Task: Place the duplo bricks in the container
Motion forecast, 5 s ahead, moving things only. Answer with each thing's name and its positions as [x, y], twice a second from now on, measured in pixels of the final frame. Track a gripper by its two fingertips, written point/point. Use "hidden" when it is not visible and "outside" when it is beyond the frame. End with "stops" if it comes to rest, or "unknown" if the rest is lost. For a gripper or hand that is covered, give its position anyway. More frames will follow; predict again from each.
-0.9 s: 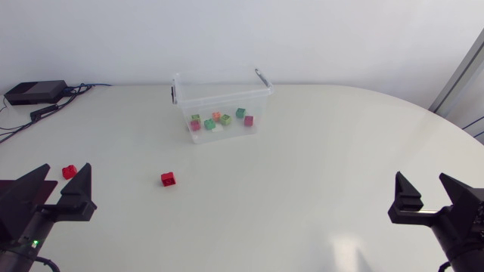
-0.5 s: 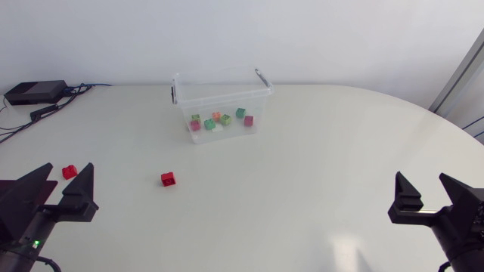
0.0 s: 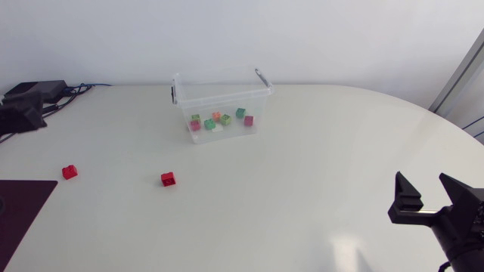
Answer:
red duplo brick: [70, 172] [70, 172] [70, 172] [70, 171] [69, 165] [66, 140] [114, 126] [163, 111] [203, 105] [209, 125] [209, 125]
robot's left gripper: [4, 108]/[49, 99] [21, 128]/[55, 117] [51, 182]/[79, 169] [61, 178]/[87, 166] [70, 176]/[83, 171] [57, 132]/[68, 127] [116, 92]/[127, 90] [167, 73]/[177, 72] [188, 81]/[209, 84] [147, 99]/[164, 116] [160, 153]/[163, 175]

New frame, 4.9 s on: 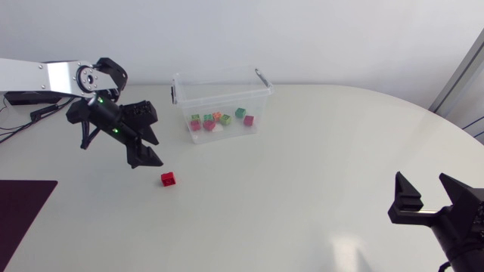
red duplo brick: [168, 179] [168, 179] [169, 171] [168, 132] [182, 78] [203, 56] [239, 128] stops
robot's left gripper: [159, 146]/[162, 168] [170, 165]/[172, 187] [170, 177]/[171, 190] [167, 154]/[167, 159] [184, 84]/[186, 88] [204, 62]/[208, 65] [200, 69]/[216, 81] [137, 58]/[165, 69] [104, 78]/[139, 90] [91, 106]/[128, 118] [61, 123]/[104, 126]

